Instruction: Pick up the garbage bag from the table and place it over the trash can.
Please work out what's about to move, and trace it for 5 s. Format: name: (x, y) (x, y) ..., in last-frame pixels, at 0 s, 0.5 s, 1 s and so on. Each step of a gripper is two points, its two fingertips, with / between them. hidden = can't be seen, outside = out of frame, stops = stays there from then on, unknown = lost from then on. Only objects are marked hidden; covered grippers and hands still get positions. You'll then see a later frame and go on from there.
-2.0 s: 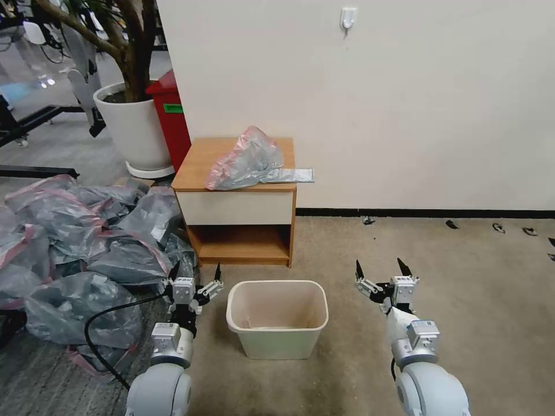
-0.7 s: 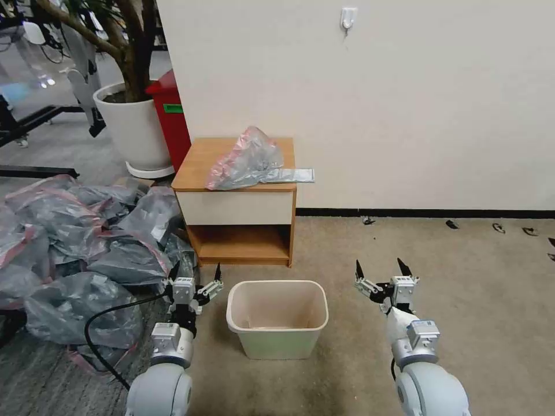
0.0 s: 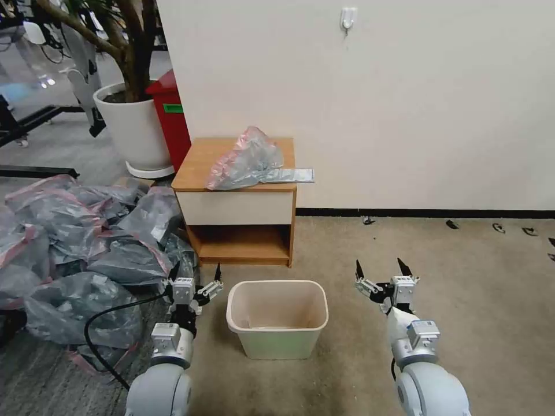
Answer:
gray garbage bag with pink edge: (251, 165) (251, 165) (251, 165) (251, 165) (251, 165) (251, 165) (251, 165) (251, 165) (247, 187) (235, 242) (223, 297)
robot's left gripper: (180, 263)/(219, 265) (182, 266)/(224, 267) (176, 266)/(219, 267) (174, 265)/(217, 266) (168, 271)/(212, 271) (164, 275)/(208, 273) stops
robot's right gripper: (400, 260)/(359, 261) (436, 248)/(389, 243) (412, 241)/(370, 236) (335, 229)/(324, 203) (305, 200)/(295, 174) (307, 193)/(296, 168) (307, 185)/(296, 160) (302, 180)/(296, 166) (302, 173)/(301, 172) (309, 183)/(309, 183) (273, 254)/(273, 254)

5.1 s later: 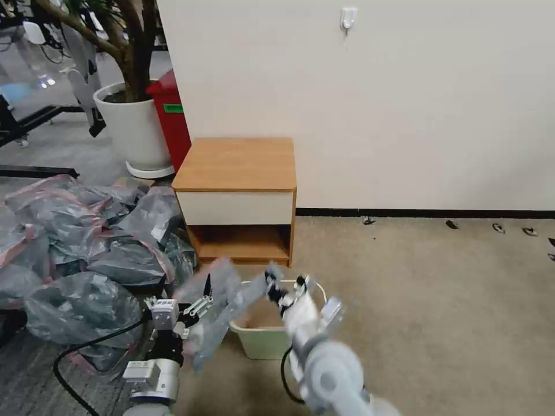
robot's left gripper: (166, 277)/(210, 276) (167, 273)/(210, 272) (168, 271)/(211, 271) (172, 270)/(215, 269) (194, 263)/(234, 266) (209, 279)/(238, 274) (196, 292)/(227, 282) (195, 299)/(228, 292) (205, 302)/(235, 295) (204, 308)/(232, 302) (209, 305)/(233, 303)
robot's right gripper: (267, 278)/(266, 278) (281, 292)/(281, 292) (297, 293)/(286, 293) (320, 289)/(289, 288) (328, 283)/(294, 282) (334, 284)/(300, 280) (338, 285)/(304, 281) (337, 287)/(304, 284) (338, 289)/(308, 286) stops

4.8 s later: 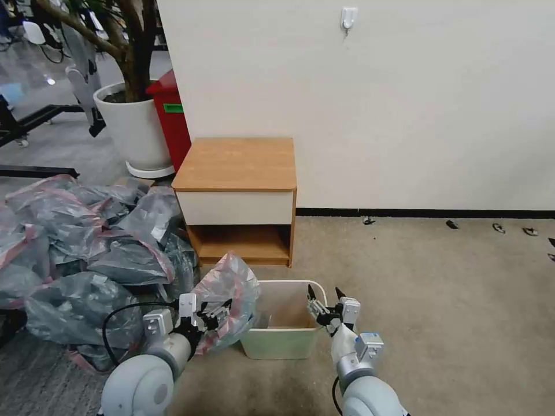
gray garbage bag with pink edge: (226, 304) (232, 302) (236, 300) (241, 300) (242, 301) (243, 300) (241, 301) (235, 299) (232, 293) (235, 291) (238, 290)
cream plastic trash can: (277, 318) (277, 318) (277, 318) (277, 318) (277, 318) (278, 318) (276, 320) (270, 315) (264, 306) stops
robot's left gripper: (207, 305)/(231, 301) (212, 304)/(236, 303) (217, 303)/(240, 303) (223, 302)/(245, 301) (229, 307)/(244, 307) (232, 309)/(246, 309) (236, 313)/(239, 313) (229, 304)/(230, 304) (225, 289)/(226, 289) (229, 289)/(230, 289) (231, 289)/(232, 289)
robot's right gripper: (337, 290)/(310, 287) (338, 291)/(312, 288) (340, 291)/(314, 288) (341, 292)/(315, 288) (342, 292)/(317, 288) (342, 292)/(317, 289) (345, 291)/(319, 288) (348, 270)/(321, 269) (276, 275)/(250, 286) (259, 283)/(234, 296) (260, 280)/(240, 289)

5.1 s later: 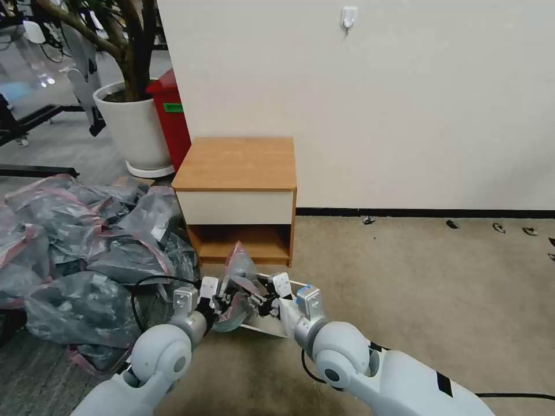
gray garbage bag with pink edge: (238, 289) (242, 287) (246, 285) (250, 283) (257, 280) (263, 278) (262, 278) (261, 277) (260, 271) stops
cream plastic trash can: (267, 305) (267, 305) (266, 305) (265, 302) (263, 293) (260, 285) (261, 284) (257, 283) (255, 275) stops
robot's left gripper: (231, 289)/(232, 289) (233, 291)/(234, 291) (231, 293)/(232, 293) (227, 286)/(228, 286) (221, 277)/(222, 277) (221, 268)/(222, 268) (223, 269)/(224, 269) (218, 268)/(219, 267) (217, 266)/(218, 266) (214, 269)/(215, 269) (213, 268)/(214, 268)
robot's right gripper: (259, 280)/(243, 287) (250, 284)/(250, 284) (255, 271)/(255, 271) (283, 254)/(283, 254) (302, 262)/(302, 262) (316, 271)/(316, 271) (310, 283)/(308, 284) (325, 279)/(306, 282) (345, 261)/(313, 267) (349, 252)/(317, 257) (341, 256)/(309, 259)

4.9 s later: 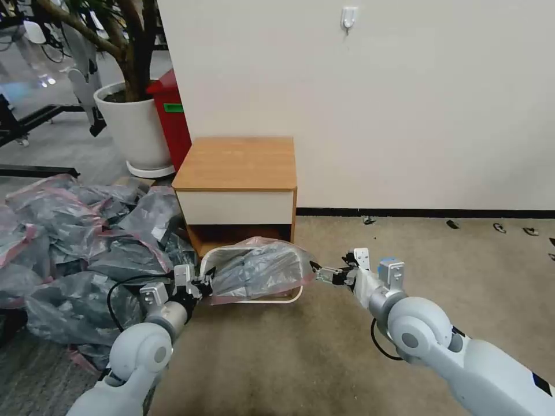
gray garbage bag with pink edge: (261, 271) (257, 263) (256, 260) (259, 262) (263, 262) (267, 263) (268, 263) (266, 263) (261, 259) (256, 256) (252, 252)
cream plastic trash can: (251, 276) (250, 268) (250, 264) (253, 266) (257, 266) (261, 267) (262, 268) (260, 266) (255, 262) (250, 258) (246, 254)
robot's left gripper: (214, 269)/(215, 269) (209, 262)/(210, 262) (212, 263)/(213, 263) (217, 263)/(217, 263) (220, 262)/(221, 262) (224, 264)/(225, 263) (225, 266)/(225, 265) (222, 265)/(223, 265) (215, 257)/(216, 257) (211, 255)/(211, 254) (209, 257)/(209, 257)
robot's right gripper: (342, 258)/(310, 262) (328, 260)/(296, 252) (298, 285)/(270, 270) (296, 277)/(269, 264) (292, 277)/(265, 264) (283, 271)/(265, 261) (277, 265)/(272, 263) (272, 262)/(272, 262) (284, 265)/(284, 265) (294, 273)/(294, 273) (292, 271)/(292, 271)

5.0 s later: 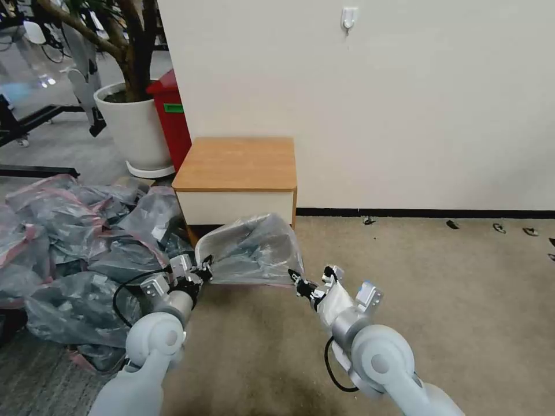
gray garbage bag with pink edge: (251, 252) (255, 256) (256, 262) (250, 261) (243, 262) (238, 264) (240, 266) (243, 267) (244, 268) (246, 268) (249, 268)
cream plastic trash can: (245, 254) (248, 255) (250, 261) (244, 259) (238, 261) (233, 262) (235, 265) (237, 266) (239, 267) (242, 268) (245, 270)
robot's left gripper: (209, 257)/(209, 256) (211, 259)/(212, 259) (214, 267)/(215, 266) (210, 258)/(210, 257) (203, 251)/(204, 251) (200, 248)/(200, 248) (202, 249)/(203, 249) (206, 252)/(206, 251) (208, 251)/(208, 251) (210, 253)/(211, 253) (212, 256)/(212, 256)
robot's right gripper: (292, 270)/(292, 270) (300, 274)/(300, 274) (309, 275)/(304, 273) (319, 279)/(296, 277) (318, 269)/(291, 269) (304, 273)/(287, 276) (302, 272)/(286, 275) (304, 271)/(290, 273) (297, 272)/(287, 275) (294, 274)/(294, 274) (305, 271)/(305, 271)

